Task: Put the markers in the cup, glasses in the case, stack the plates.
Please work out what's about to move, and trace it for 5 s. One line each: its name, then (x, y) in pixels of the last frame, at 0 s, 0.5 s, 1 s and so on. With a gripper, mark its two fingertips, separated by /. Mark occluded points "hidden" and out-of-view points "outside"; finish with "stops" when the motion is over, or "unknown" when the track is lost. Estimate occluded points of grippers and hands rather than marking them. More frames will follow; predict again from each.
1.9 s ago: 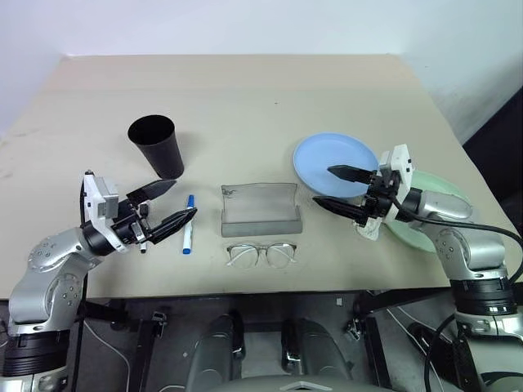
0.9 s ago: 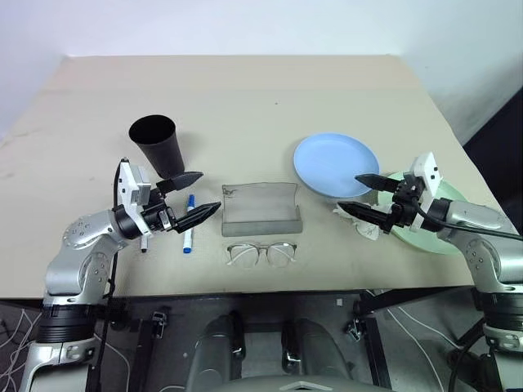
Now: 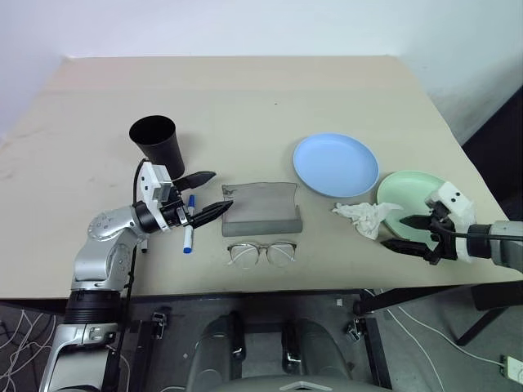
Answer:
green plate: (426, 212) (426, 212) (422, 201) (428, 173) (368, 154) (339, 152) (334, 159) stops
right gripper: (399, 220)/(380, 243) (400, 233)/(393, 242) (403, 220)/(398, 225) (411, 188)/(405, 192) (356, 174)/(352, 179) (328, 175)/(324, 180) (323, 182)/(320, 187) (329, 180)/(324, 190) (357, 162)/(341, 187) (372, 190)/(352, 212) (368, 210)/(359, 217)

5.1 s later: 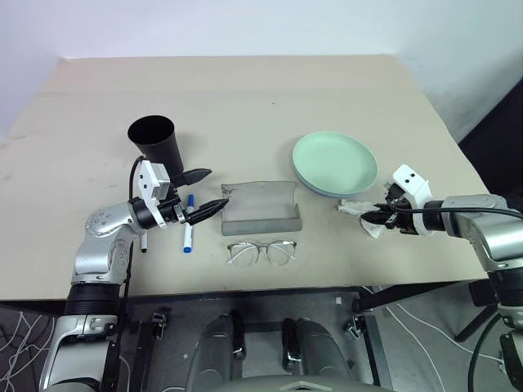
crumpled white tissue: (369, 216) (360, 192) (349, 166) (344, 151) (344, 148) stops
eyeglasses: (261, 254) (261, 254) (261, 254) (261, 254) (261, 254) (261, 254) (261, 254) (261, 254) (263, 257) (267, 252) (265, 207)
left gripper: (212, 171)/(229, 199) (211, 171)/(229, 200) (210, 172)/(228, 201) (208, 173)/(227, 201) (207, 174)/(227, 202) (207, 175)/(226, 202) (207, 173)/(227, 201) (207, 173)/(227, 201) (207, 173)/(227, 201) (207, 174)/(227, 202) (194, 184)/(215, 210)
right gripper: (366, 212)/(360, 216) (361, 186)/(351, 194) (353, 155)/(336, 170) (336, 156)/(319, 177) (303, 193)/(296, 217) (270, 229)/(274, 257) (261, 242)/(269, 272) (258, 247)/(263, 268) (258, 254)/(260, 258) (263, 247)/(265, 252) (263, 203)/(264, 208)

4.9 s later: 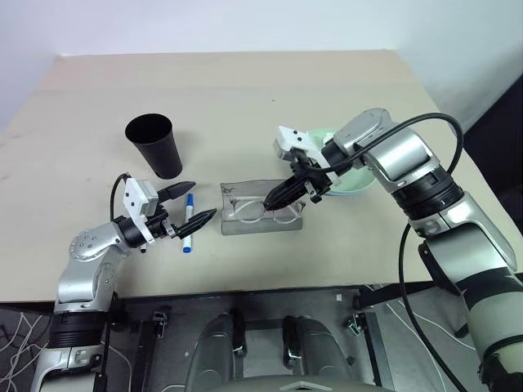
gray glasses case: (261, 209) (261, 209) (261, 209) (257, 207) (257, 209) (257, 209) (257, 209) (255, 211) (256, 218) stops
left gripper: (196, 183)/(217, 209) (184, 187)/(208, 214) (179, 187)/(203, 213) (184, 187)/(208, 213) (186, 186)/(210, 212) (190, 188)/(214, 215) (185, 186)/(209, 212) (171, 184)/(197, 210) (164, 183)/(191, 208) (149, 188)/(179, 208) (131, 192)/(163, 206)
right gripper: (264, 205)/(266, 210) (258, 196)/(260, 200) (257, 210)/(258, 214) (253, 212)/(255, 216) (253, 207)/(257, 220) (254, 198)/(257, 213) (250, 168)/(251, 172) (253, 170)/(254, 173) (258, 196)/(260, 200) (253, 204)/(254, 208) (246, 206)/(248, 210)

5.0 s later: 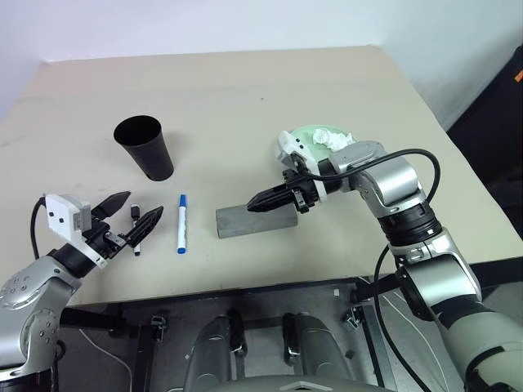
black-capped marker: (136, 230) (142, 225) (145, 224) (141, 225) (124, 210) (62, 143) (83, 85) (119, 73) (141, 86) (148, 97) (147, 100)
left gripper: (131, 192)/(163, 206) (102, 212)/(143, 210) (110, 220)/(152, 220) (129, 221)/(144, 221) (121, 207)/(127, 206) (58, 136)/(65, 135) (78, 84)/(88, 83) (115, 73)/(125, 72) (137, 86)/(146, 85) (144, 97)/(153, 97) (143, 100)/(152, 100)
right gripper: (246, 206)/(248, 210) (240, 198)/(242, 203) (242, 195)/(244, 199) (244, 193)/(244, 197) (244, 187)/(245, 191) (239, 163)/(240, 167) (243, 154)/(243, 158) (254, 143)/(245, 161) (262, 140)/(250, 162) (265, 140)/(253, 162) (266, 139)/(254, 161)

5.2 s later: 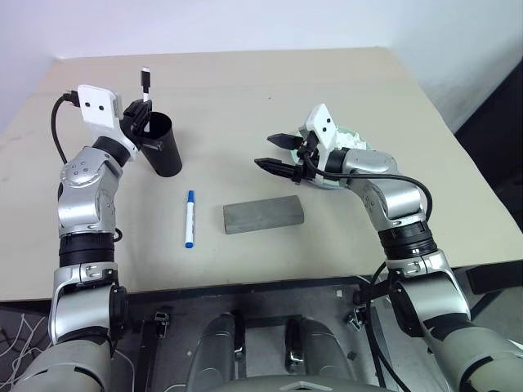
blue-capped marker: (190, 220) (190, 220) (190, 220) (190, 220) (190, 220) (190, 220) (190, 220) (185, 210) (182, 171) (169, 108) (136, 79)
left gripper: (142, 100)/(151, 100) (138, 99)/(157, 102) (126, 94)/(167, 104) (119, 98)/(165, 106) (124, 152)/(173, 152) (150, 193)/(194, 193) (172, 213)/(203, 213) (181, 204)/(192, 204) (180, 164)/(189, 164) (166, 99)/(177, 100) (130, 69)/(143, 70)
right gripper: (266, 138)/(254, 160) (267, 137)/(254, 160) (267, 139)/(254, 162) (267, 142)/(255, 164) (270, 140)/(258, 162) (273, 139)/(261, 161) (275, 139)/(263, 160) (276, 138)/(264, 159) (271, 141)/(260, 163) (260, 146)/(252, 171) (256, 147)/(248, 173)

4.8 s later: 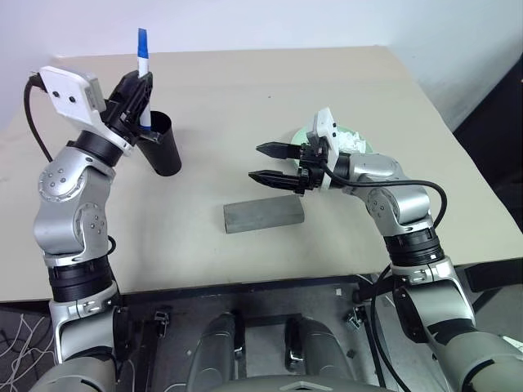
blue-capped marker: (144, 81) (124, 76) (120, 69) (123, 67) (130, 76) (137, 91) (138, 100) (152, 129) (155, 137) stops
left gripper: (138, 71)/(151, 73) (118, 65)/(131, 67) (114, 59)/(127, 60) (117, 58)/(130, 59) (124, 67)/(136, 68) (131, 82)/(142, 84) (132, 93)/(143, 94) (130, 95)/(150, 99) (134, 116)/(158, 126) (139, 143)/(166, 159) (145, 170)/(173, 193)
right gripper: (256, 148)/(248, 174) (257, 146)/(248, 173) (259, 146)/(250, 172) (260, 145)/(251, 170) (264, 144)/(255, 169) (267, 144)/(257, 169) (269, 145)/(259, 170) (270, 145)/(260, 169) (278, 148)/(267, 172) (287, 151)/(276, 176) (297, 155)/(284, 180)

